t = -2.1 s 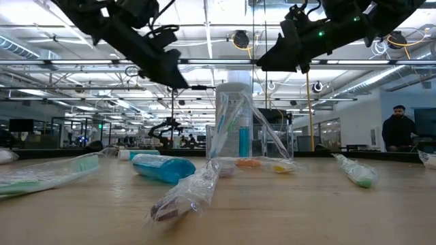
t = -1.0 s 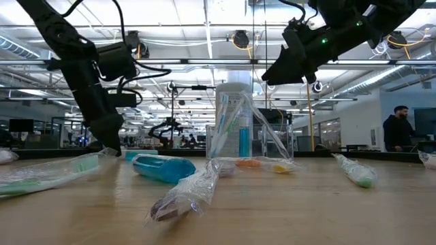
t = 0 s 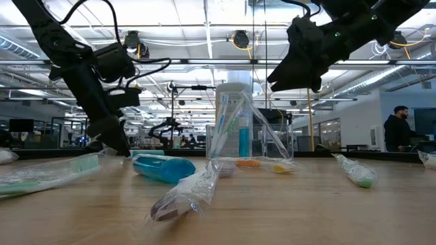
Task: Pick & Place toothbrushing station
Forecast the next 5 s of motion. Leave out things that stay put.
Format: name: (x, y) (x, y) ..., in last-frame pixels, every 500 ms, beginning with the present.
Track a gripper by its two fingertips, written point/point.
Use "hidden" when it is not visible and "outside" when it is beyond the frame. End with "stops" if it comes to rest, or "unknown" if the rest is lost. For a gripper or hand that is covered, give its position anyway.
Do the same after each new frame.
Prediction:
small blue bottle with white cap: (144, 155) (162, 142) (181, 129) (196, 99) (210, 78) (209, 96) (204, 123) (174, 154) stops
robot's left gripper: (131, 151)/(130, 155) (139, 154)/(138, 157) (162, 134)/(162, 136) (181, 91)/(179, 94) (193, 76)/(191, 79) (198, 68)/(197, 68) (194, 72)/(195, 71) (177, 84)/(179, 85) (171, 92)/(176, 94) (167, 109)/(176, 109) (171, 137)/(181, 136)
robot's right gripper: (269, 79)/(273, 88) (272, 73)/(275, 83) (275, 69)/(277, 80) (276, 69)/(277, 80) (251, 72)/(252, 72) (221, 73)/(223, 62) (218, 70)/(220, 56) (226, 76)/(229, 62) (223, 74)/(225, 61) (222, 80)/(227, 71) (225, 101)/(229, 94)

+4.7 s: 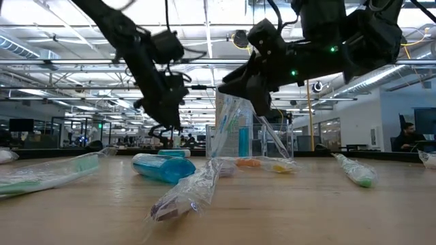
small blue bottle with white cap: (174, 154) (174, 154) (174, 154) (173, 136) (184, 106) (208, 63) (223, 32) (222, 40) (220, 48) (220, 50) (219, 53)
robot's left gripper: (170, 128)/(180, 128) (170, 140)/(180, 139) (167, 158)/(177, 158) (167, 155)/(174, 155) (181, 103)/(186, 100) (205, 71)/(205, 68) (222, 38)/(218, 32) (223, 52)/(219, 48) (219, 59)/(216, 55) (218, 64)/(215, 61) (220, 61)/(217, 57)
robot's right gripper: (223, 90)/(227, 82) (226, 105)/(230, 97) (226, 102)/(229, 94) (226, 100)/(229, 91) (225, 96)/(230, 91) (240, 64)/(245, 62) (235, 45)/(238, 49) (234, 40)/(234, 44) stops

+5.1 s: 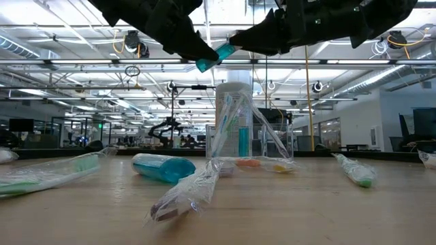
small blue bottle with white cap: (219, 53) (233, 67) (248, 82) (260, 93) (261, 95) (262, 74) (259, 94) (260, 116) (261, 131) (260, 137) (260, 137)
wrapped white toothbrush: (266, 125) (266, 125) (266, 125) (266, 125) (266, 125) (266, 125) (266, 125) (270, 126) (273, 126) (276, 125) (286, 126)
robot's left gripper: (220, 61)/(217, 58) (222, 57)/(220, 53) (222, 58)/(222, 53) (216, 67)/(219, 58) (214, 70)/(218, 60) (212, 70)/(213, 62) (187, 50)/(190, 43) (189, 51)/(193, 46) (189, 52)/(193, 46) (186, 57)/(190, 51) (179, 66)/(183, 60)
robot's right gripper: (232, 41)/(232, 44) (233, 47)/(233, 50) (244, 68)/(244, 69) (266, 79)/(265, 79) (265, 81)/(265, 81) (264, 61)/(263, 63) (260, 89)/(259, 90) (258, 98)/(257, 99) (262, 122)/(260, 122) (259, 104)/(260, 102) (306, 76)/(308, 84)

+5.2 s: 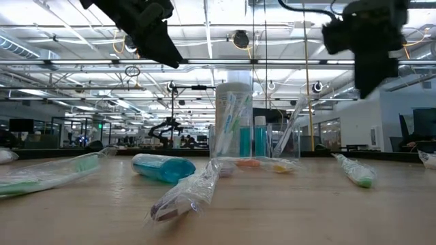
wrapped pink toothbrush: (430, 161) (430, 161) (426, 161) (371, 123) (316, 85) (283, 84) (283, 112) (271, 116) (269, 122) stops
robot's left gripper: (178, 66)/(181, 61) (179, 65)/(182, 59) (180, 63)/(183, 58) (181, 63)/(184, 57) (182, 62)/(185, 56) (182, 61)/(185, 55) (182, 61)/(186, 55) (182, 62)/(186, 54) (153, 85)/(155, 75) (75, 104)/(88, 99) (35, 125)/(54, 125)
robot's right gripper: (357, 87)/(362, 96) outside outside (418, 156)/(419, 156) (297, 61)/(297, 61) (279, 75)/(280, 75) (283, 96)/(286, 97) (272, 66)/(276, 71) (273, 77)/(277, 82) stops

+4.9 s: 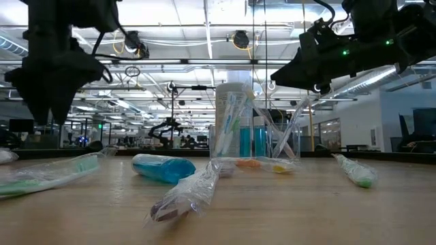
wrapped orange toothbrush: (4, 157) (4, 157) (4, 157) (4, 157) (4, 157) (6, 158) (24, 161) (44, 163) (46, 163) stops
robot's left gripper: (41, 123)/(58, 123) (16, 124)/(37, 123) outside outside/(7, 143) outside outside/(7, 169) (3, 168)/(37, 165) (67, 158)/(90, 153) (78, 162)/(98, 161) (85, 163)/(103, 163) (92, 164)/(99, 164)

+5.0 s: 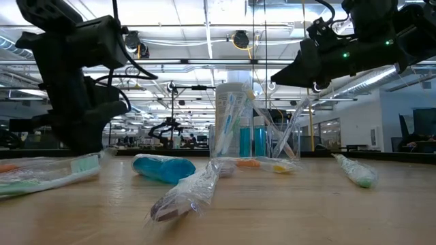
wrapped orange toothbrush: (49, 163) (93, 141) (189, 45) (220, 85) (228, 111) (230, 121) stops
large blue mouthwash bottle: (164, 168) (164, 168) (164, 168) (164, 168) (164, 168) (164, 168) (164, 168) (164, 168) (165, 169) (168, 168) (180, 166)
robot's left gripper: (92, 164)/(99, 164) (139, 134)/(141, 133) (196, 18)/(197, 16) (220, 50)/(221, 49) (235, 87)/(236, 87) (234, 100)/(237, 98) (226, 78)/(235, 74) (192, 73)/(195, 67) (157, 127)/(131, 122) (159, 174)/(134, 176) (159, 169)/(146, 171)
robot's right gripper: (273, 78)/(278, 81) (273, 79)/(278, 81) (273, 78)/(278, 82) (274, 84)/(279, 87) (275, 88)/(280, 90) (276, 90)/(280, 93) (276, 90)/(280, 93) (276, 91)/(281, 94) (280, 101)/(284, 103) (279, 100)/(284, 102) (279, 98)/(283, 100)

